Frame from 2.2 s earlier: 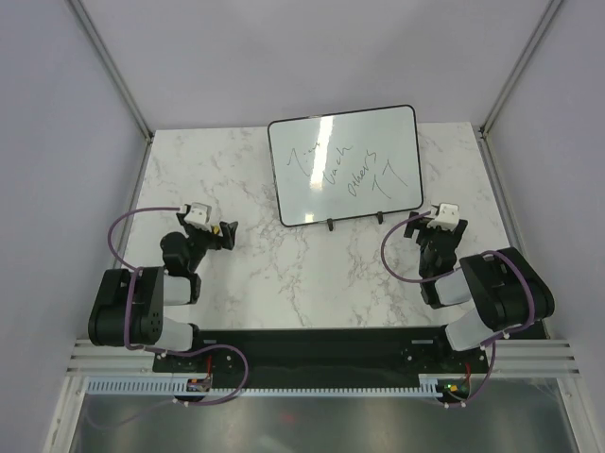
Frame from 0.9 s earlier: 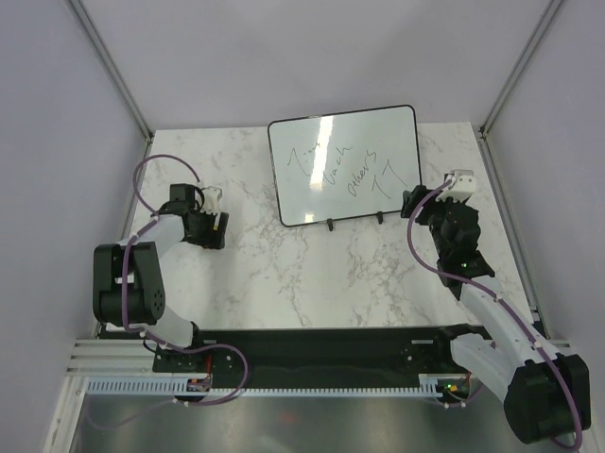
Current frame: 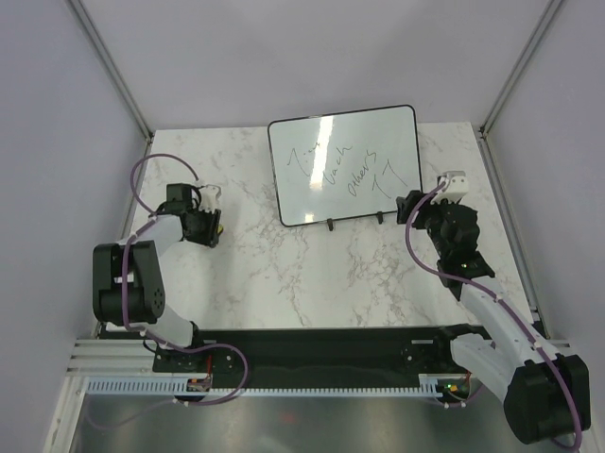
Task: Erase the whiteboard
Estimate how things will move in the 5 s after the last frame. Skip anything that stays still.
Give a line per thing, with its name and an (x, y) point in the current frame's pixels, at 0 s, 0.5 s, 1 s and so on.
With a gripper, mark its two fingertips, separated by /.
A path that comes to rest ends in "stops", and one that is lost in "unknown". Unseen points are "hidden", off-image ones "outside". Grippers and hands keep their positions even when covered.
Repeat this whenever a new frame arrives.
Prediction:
yellow eraser: (215, 234) (249, 230) (268, 244) (272, 248) (274, 249) (275, 249) (290, 256) (313, 260) (317, 263) (319, 266) (320, 267)
robot's left gripper: (207, 237)/(218, 240) (244, 229)/(249, 239) (264, 244)/(267, 256) (268, 248)/(270, 260) (268, 248)/(270, 260) (268, 247)/(270, 259) (267, 239)/(272, 268) (255, 217)/(271, 239) (254, 215)/(273, 234) (254, 200)/(276, 214) (258, 195)/(279, 208)
robot's right gripper: (397, 199)/(425, 197) (327, 226)/(342, 200) (290, 255)/(294, 223) (275, 258)/(275, 228) (275, 259)/(276, 237) (275, 257)/(275, 244) (294, 266)/(298, 254) (312, 264)/(321, 255) (314, 281)/(332, 266) (304, 271)/(322, 257) (308, 271)/(323, 259)

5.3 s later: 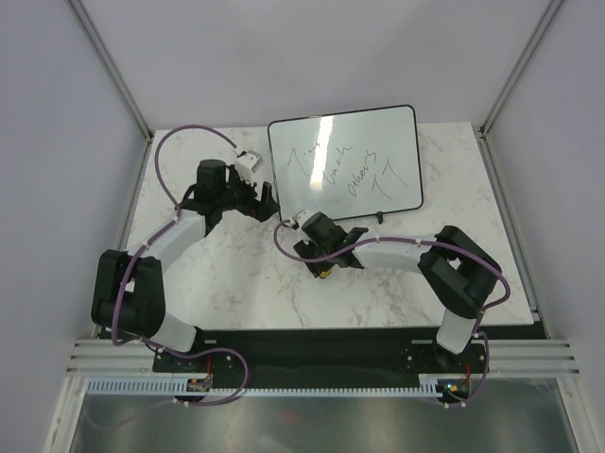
yellow eraser: (321, 267) (323, 267) (323, 233) hidden hidden hidden hidden hidden hidden hidden hidden
robot's left gripper: (258, 194)/(280, 207) (260, 194)/(281, 205) (269, 189)/(287, 196) (285, 191)/(287, 192) (289, 195)/(289, 196) stops
robot's right gripper: (310, 268)/(323, 258) (316, 266)/(324, 260) (321, 241)/(329, 236) (318, 152)/(328, 149) (301, 150)/(310, 146) (310, 149)/(319, 146) (306, 144)/(315, 141) (331, 148)/(340, 145) (336, 157)/(345, 155) (317, 164)/(326, 161) (352, 161)/(362, 159)

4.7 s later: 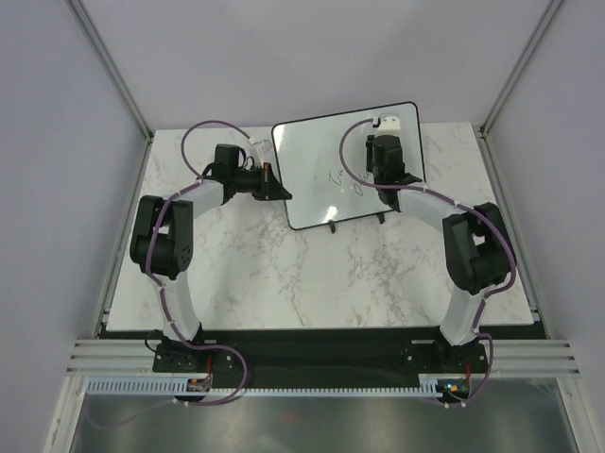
robot's right gripper: (372, 154)/(382, 153) (300, 181)/(309, 177) (363, 168)/(372, 168) (313, 177)/(323, 174) (353, 177)/(363, 176) (351, 179)/(360, 179) (328, 187)/(337, 188) (370, 191)/(379, 194) (350, 188)/(358, 191) (388, 173)/(396, 177) (381, 142)/(389, 146)

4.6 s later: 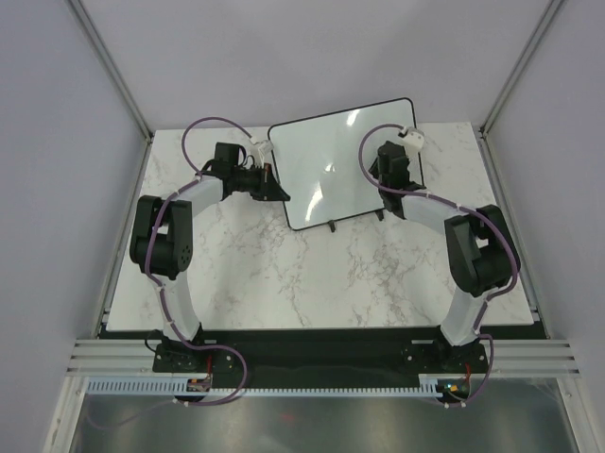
robot's right gripper: (379, 160)/(387, 163) (389, 149)/(397, 153) (403, 161)/(411, 165) (388, 154)/(397, 157) (405, 178)/(413, 182) (367, 173)/(375, 177) (412, 192)/(419, 197) (351, 151)/(360, 152) (329, 124)/(339, 123) (456, 163)/(466, 167) (438, 213)/(451, 218)

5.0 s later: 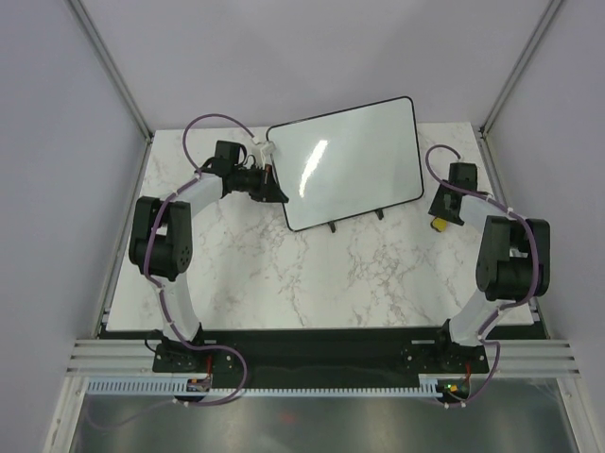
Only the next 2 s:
robot's left gripper: (286, 200)/(286, 200) (279, 197)/(286, 200) (272, 201)/(289, 209) (263, 203)/(282, 213) (216, 233)/(241, 238)
robot's right gripper: (436, 214)/(451, 219) (434, 207)/(462, 218) (435, 203)/(463, 214) (443, 204)/(472, 218) (439, 218)/(466, 232)

